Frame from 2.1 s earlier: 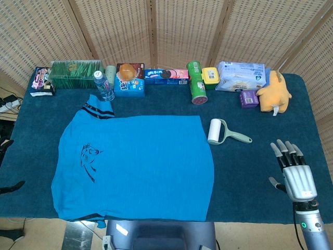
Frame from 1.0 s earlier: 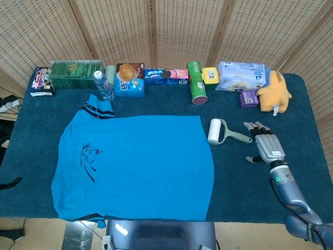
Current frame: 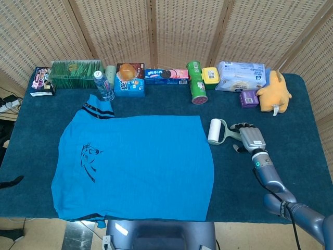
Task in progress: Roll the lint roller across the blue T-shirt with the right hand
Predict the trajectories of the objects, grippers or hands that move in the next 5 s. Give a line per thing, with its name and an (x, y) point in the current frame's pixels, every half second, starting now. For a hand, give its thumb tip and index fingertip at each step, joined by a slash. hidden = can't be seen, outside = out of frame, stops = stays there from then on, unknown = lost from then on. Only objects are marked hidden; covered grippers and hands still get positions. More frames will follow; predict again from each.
pale green lint roller: (226, 133) (226, 133) (225, 135) (223, 137) (222, 137) (221, 137) (221, 137) (221, 138) (218, 142) (216, 141) (199, 143)
left robot hand: (23, 176)/(1, 137) (24, 176)/(1, 137) (24, 176)/(1, 137) (24, 176)/(1, 137) (24, 176)/(1, 137) (23, 177)/(1, 137) (23, 177)/(1, 137) (23, 177)/(2, 137) (22, 178)/(4, 137) (22, 178)/(6, 137) (23, 178)/(8, 137)
right robot hand: (234, 145)/(231, 128) (234, 144)/(231, 130) (233, 143)/(233, 132) (230, 144)/(231, 133) (229, 145)/(229, 134) (228, 146)/(228, 134) (226, 147)/(228, 135) (226, 146)/(227, 136) (225, 145)/(226, 137) (222, 144)/(223, 136) (205, 146)/(205, 137)

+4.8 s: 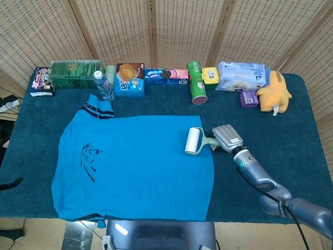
pale green lint roller: (204, 142) (189, 146) (185, 148) (172, 152) (165, 152) (178, 147) (186, 146) (171, 148) (158, 151) (155, 152) (176, 146)
left robot hand: (22, 178)/(7, 137) (23, 179)/(9, 137) (22, 179)/(8, 138) (23, 180)/(11, 139) (22, 180)/(9, 139) (23, 180)/(10, 139) (24, 181)/(13, 139) (24, 180)/(13, 139) (25, 181)/(14, 139) (24, 180)/(13, 139) (27, 181)/(17, 140)
right robot hand: (210, 145)/(211, 136) (195, 147)/(191, 139) (190, 149)/(185, 142) (177, 153)/(171, 145) (170, 153)/(163, 144) (185, 145)/(178, 138) (196, 139)/(188, 136) (182, 139)/(175, 137) (168, 139)/(161, 138) (165, 139)/(158, 139) (186, 133)/(179, 132)

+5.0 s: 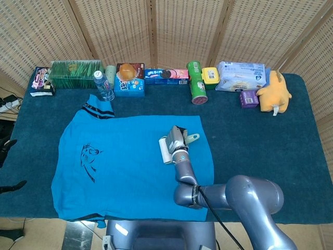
pale green lint roller: (176, 146) (198, 139) (193, 140) (181, 145) (170, 152) (166, 157) (182, 148) (203, 139) (218, 134) (226, 137) (228, 143)
left robot hand: (27, 181)/(17, 140) (28, 182)/(19, 141) (29, 182)/(20, 141) (28, 182)/(18, 141) (27, 182)/(18, 141) (27, 182)/(17, 141) (28, 182)/(19, 141) (29, 183)/(21, 142) (31, 184)/(24, 143) stops
right robot hand: (186, 133)/(179, 132) (207, 126)/(200, 126) (199, 126)/(194, 128) (186, 131)/(181, 132) (174, 137)/(168, 139) (169, 141)/(163, 144) (185, 133)/(179, 136) (206, 127)/(200, 127) (221, 130)/(215, 123) (233, 134)/(224, 117) (241, 141)/(230, 112)

